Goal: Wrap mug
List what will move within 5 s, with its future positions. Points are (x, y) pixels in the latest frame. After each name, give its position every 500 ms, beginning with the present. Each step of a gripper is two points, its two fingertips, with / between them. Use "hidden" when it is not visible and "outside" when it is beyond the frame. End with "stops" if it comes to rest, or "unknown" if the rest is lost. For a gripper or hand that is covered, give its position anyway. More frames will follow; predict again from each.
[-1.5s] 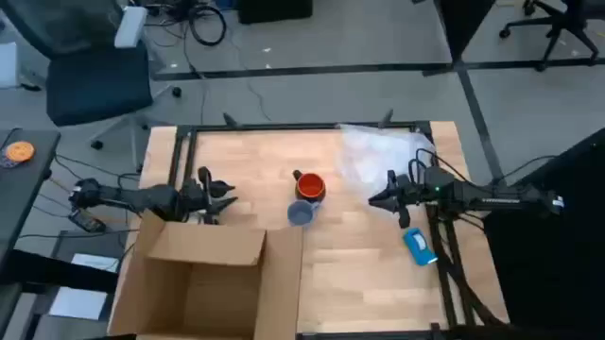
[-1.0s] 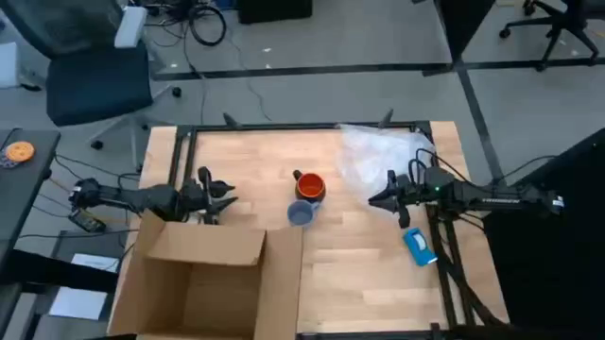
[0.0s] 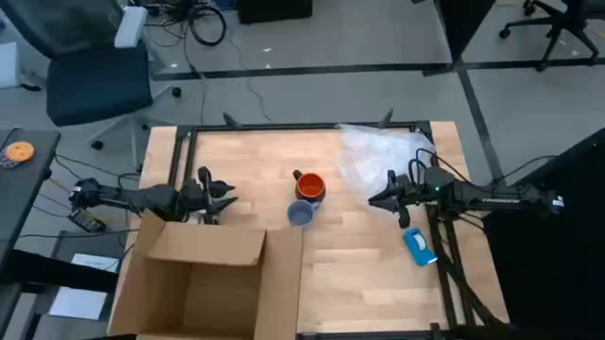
open cardboard box: (210, 283) (210, 284) (210, 285) (210, 285) (210, 285) (210, 285) (210, 285) (210, 285) (223, 269) (233, 249) (233, 243)
left gripper: (235, 187)/(238, 197) (231, 186)/(233, 194) (227, 184)/(228, 190) (207, 180)/(203, 190) (203, 172)/(200, 185) (218, 170)/(215, 186) (220, 221)/(211, 236) (228, 267)/(218, 281) (242, 263)/(237, 277) (239, 226)/(236, 242) (230, 191)/(227, 210)
right gripper: (369, 199)/(369, 203) (368, 196)/(368, 200) (367, 192)/(367, 196) (374, 179)/(374, 183) (375, 181)/(376, 185) (365, 192)/(366, 196) (351, 198)/(351, 201) (345, 201)/(345, 205) stops

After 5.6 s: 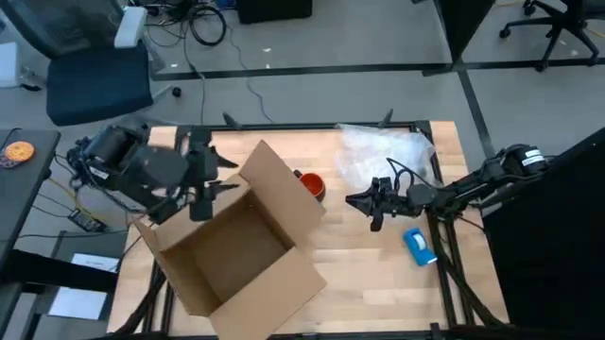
open cardboard box: (233, 243) (233, 243) (233, 243) (233, 243) (233, 243) (241, 244) (256, 245) (239, 247) (244, 210) (256, 164) (268, 117)
left gripper: (238, 165)/(239, 185) (242, 134)/(244, 148) (246, 133)/(247, 146) (251, 143)/(251, 156) (256, 153)/(254, 167) (255, 161)/(255, 172) (252, 169)/(253, 175) (236, 174)/(237, 178) (225, 142)/(226, 146) (218, 102)/(218, 105) (210, 61)/(210, 64)

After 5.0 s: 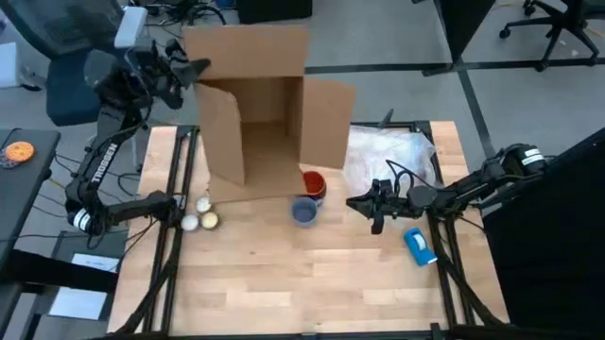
open cardboard box: (268, 117) (266, 121) (264, 122) (264, 116) (266, 113) (263, 116) (260, 124) (258, 122) stops
left gripper: (210, 61)/(210, 64) (220, 64)/(220, 67) (221, 67)/(221, 70) (215, 67)/(215, 70) (212, 71)/(212, 74) (205, 71)/(207, 74) (197, 70)/(202, 75) (190, 69)/(196, 74) (184, 73)/(191, 79) (182, 100)/(185, 108) (187, 107)/(189, 115)

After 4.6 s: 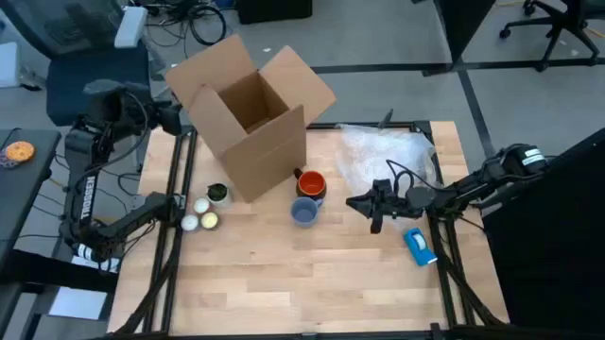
left gripper: (181, 106)/(184, 113) (188, 108)/(191, 115) (195, 110)/(197, 117) (196, 111)/(198, 117) (191, 120)/(192, 123) (175, 145)/(175, 148) (178, 142)/(178, 145) (197, 151)/(197, 154) (206, 176)/(205, 178) (233, 209)/(231, 212) (252, 237)/(251, 240)

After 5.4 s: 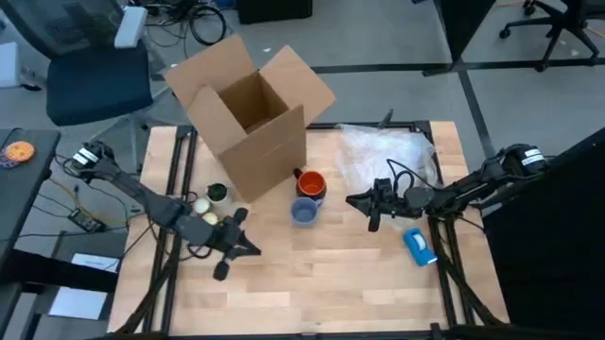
left gripper: (261, 251)/(260, 254) (258, 231)/(257, 233) (255, 210)/(254, 212) (251, 190)/(251, 192) (250, 198)/(250, 200) (249, 208)/(249, 210) (232, 199)/(232, 202) (208, 172)/(211, 180) (208, 159)/(217, 168) (209, 154)/(224, 163) (217, 156)/(230, 164)

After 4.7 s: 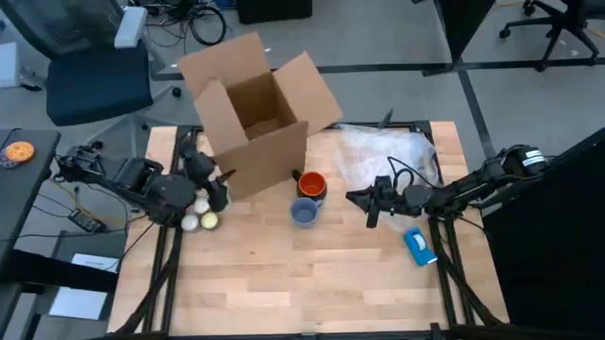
open cardboard box: (257, 116) (248, 117) (239, 119) (212, 103) (194, 94) (198, 97) (203, 97) (206, 100) stops
left gripper: (219, 161)/(235, 170) (216, 152)/(227, 160) (212, 144)/(218, 149) (191, 125)/(195, 129) (183, 116)/(187, 119) (207, 131)/(211, 134) (225, 141)/(231, 147) (228, 147)/(236, 156) (224, 148)/(232, 159) (222, 167)/(221, 181) (222, 221)/(212, 236)

